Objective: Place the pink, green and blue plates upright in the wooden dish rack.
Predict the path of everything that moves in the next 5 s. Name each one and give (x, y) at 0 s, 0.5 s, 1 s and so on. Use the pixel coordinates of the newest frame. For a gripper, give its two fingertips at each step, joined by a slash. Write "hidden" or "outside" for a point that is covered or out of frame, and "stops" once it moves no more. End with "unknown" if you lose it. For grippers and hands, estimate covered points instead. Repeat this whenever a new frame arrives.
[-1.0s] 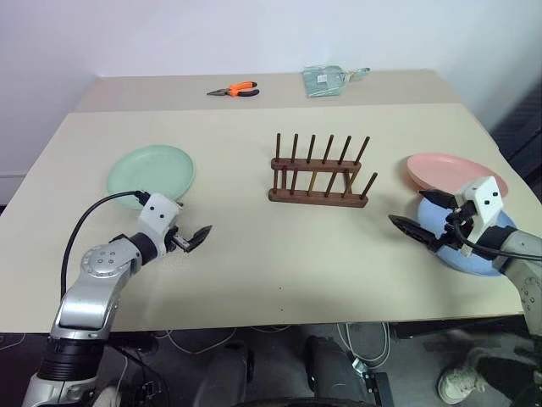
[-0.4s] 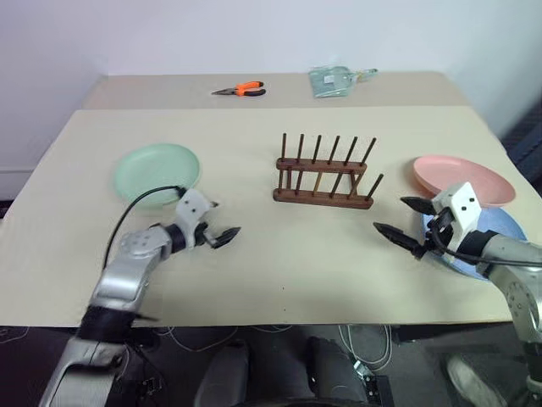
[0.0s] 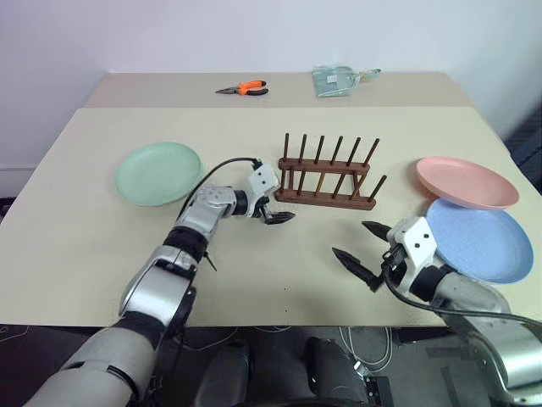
wooden dish rack: (327, 176) (330, 177) (340, 217) (337, 204) (335, 191) (333, 181) (329, 179) (329, 179) (331, 181) stops
pink plate: (467, 182) (469, 184) (469, 184) (467, 183) (465, 182) (463, 181) (467, 144) (453, 96) (395, 139) (393, 148) (391, 155)
left gripper: (296, 215)/(278, 195) (300, 217)/(291, 203) (298, 258)/(293, 232) (296, 246)/(289, 226) (293, 235)/(285, 220) (295, 229)/(285, 218) (301, 231)/(292, 219) (302, 230)/(294, 218) (300, 227)/(291, 215) (210, 204)/(209, 203) (147, 189)/(150, 197)
right gripper: (332, 248)/(362, 222) (351, 258)/(383, 231) (384, 269)/(412, 246) (396, 246)/(422, 221) (409, 223)/(433, 196) (438, 198)/(460, 171) (450, 173)/(465, 156) (434, 127)/(448, 127) (387, 153)/(401, 153) (335, 170)/(354, 141) (286, 201)/(308, 152)

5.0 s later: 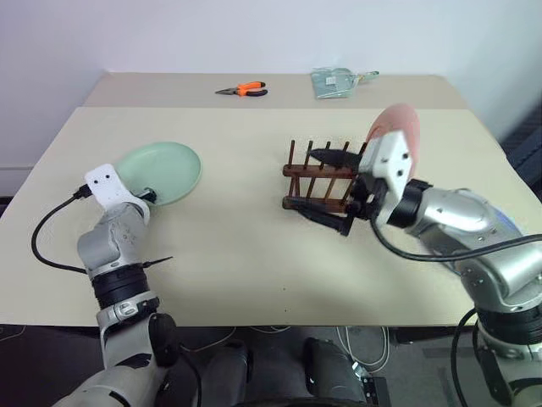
pink plate: (391, 155) (388, 153) (387, 153) (386, 153) (384, 152) stops
green plate: (158, 174) (215, 128) (305, 95) (318, 103) (339, 119) (343, 145) (337, 150) stops
blue plate: (478, 242) (473, 237) (473, 236) (472, 235) (471, 234) (471, 233) (467, 230) (474, 220) (410, 143) (290, 88) (296, 141)
left gripper: (147, 189)/(150, 197) (177, 138)/(181, 145) (252, 97)/(250, 101) (223, 98)/(215, 98) (271, 200)/(260, 187) (290, 241)/(277, 222) (298, 245)/(286, 225) (298, 245)/(287, 225) (295, 243)/(282, 223) (290, 238)/(277, 220) (286, 235)/(273, 218)
right gripper: (286, 201)/(308, 152) (285, 202)/(306, 155) (296, 142)/(303, 137) (309, 139)/(315, 137) (333, 131)/(340, 131) (365, 106)/(383, 99) (406, 216)/(437, 197) (435, 227)/(454, 216) (386, 138)/(399, 132) (286, 56)/(295, 56) (289, 92)/(297, 90)

